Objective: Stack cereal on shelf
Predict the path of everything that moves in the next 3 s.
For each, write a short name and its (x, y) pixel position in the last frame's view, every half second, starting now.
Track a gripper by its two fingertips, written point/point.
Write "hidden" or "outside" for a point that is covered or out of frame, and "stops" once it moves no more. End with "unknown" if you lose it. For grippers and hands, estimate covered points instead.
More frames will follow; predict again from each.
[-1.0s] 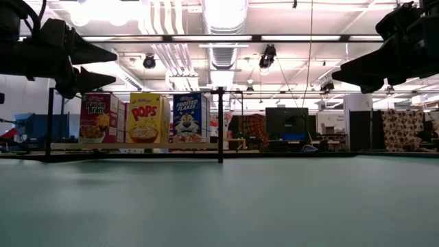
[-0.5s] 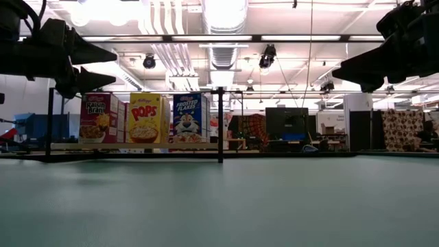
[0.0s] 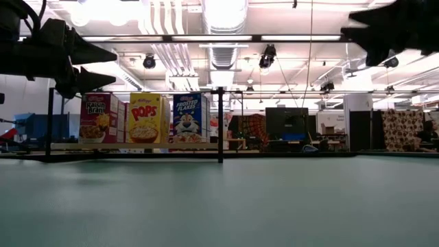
robot's right gripper: (349, 39)/(341, 50) (352, 26)/(345, 39) stops

